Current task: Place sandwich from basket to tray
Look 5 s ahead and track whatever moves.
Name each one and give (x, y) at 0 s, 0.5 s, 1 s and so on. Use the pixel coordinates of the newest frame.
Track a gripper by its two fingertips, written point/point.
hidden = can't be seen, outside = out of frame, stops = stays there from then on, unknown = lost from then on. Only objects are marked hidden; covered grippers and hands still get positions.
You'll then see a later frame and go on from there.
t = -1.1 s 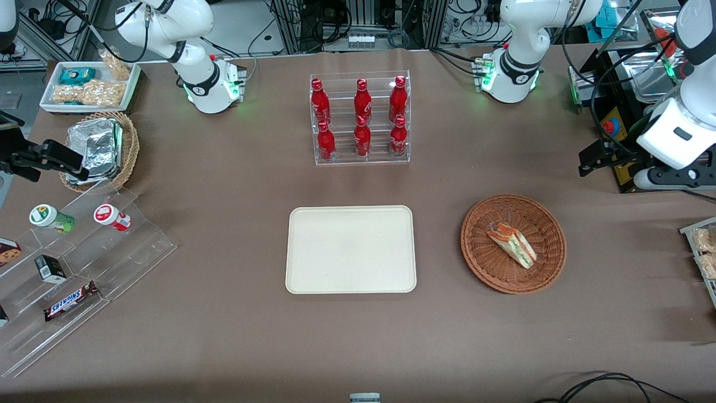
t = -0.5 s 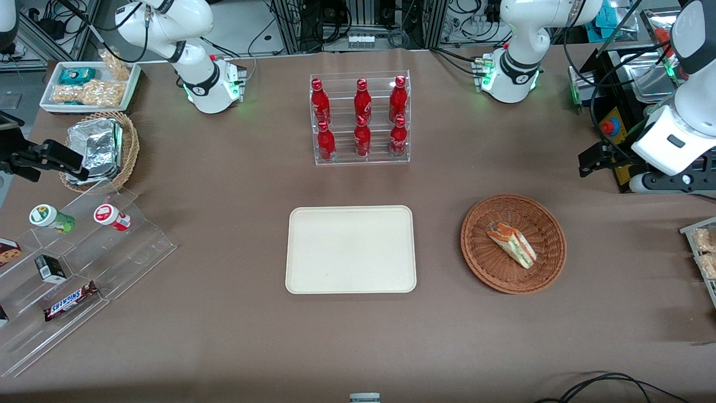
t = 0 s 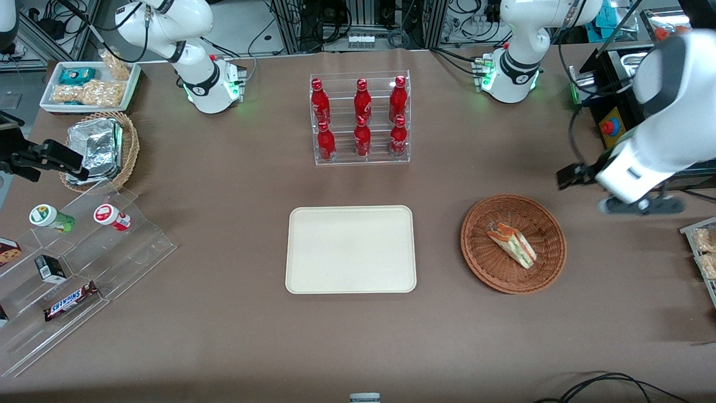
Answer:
wrapped triangular sandwich: (511, 245) (511, 245) (512, 244) (514, 240) (518, 234) (475, 245) (407, 257) (361, 253) (348, 249) stops
gripper: (561, 187)/(602, 186) (521, 220)/(554, 209) (518, 241)/(537, 216) (507, 250)/(521, 228) (522, 231)/(527, 223) (476, 235)/(481, 231) (400, 248)/(405, 247) (358, 236)/(362, 235) (346, 234)/(351, 235) (334, 234)/(356, 233) (374, 216)/(410, 209)

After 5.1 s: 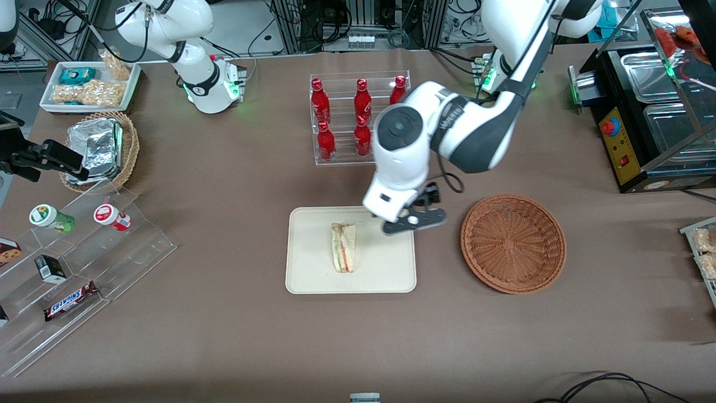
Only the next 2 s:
gripper: (389, 217)/(425, 209) (465, 225)/(502, 217) (530, 198)/(572, 193) (560, 189)/(602, 181) (579, 186)/(623, 180)

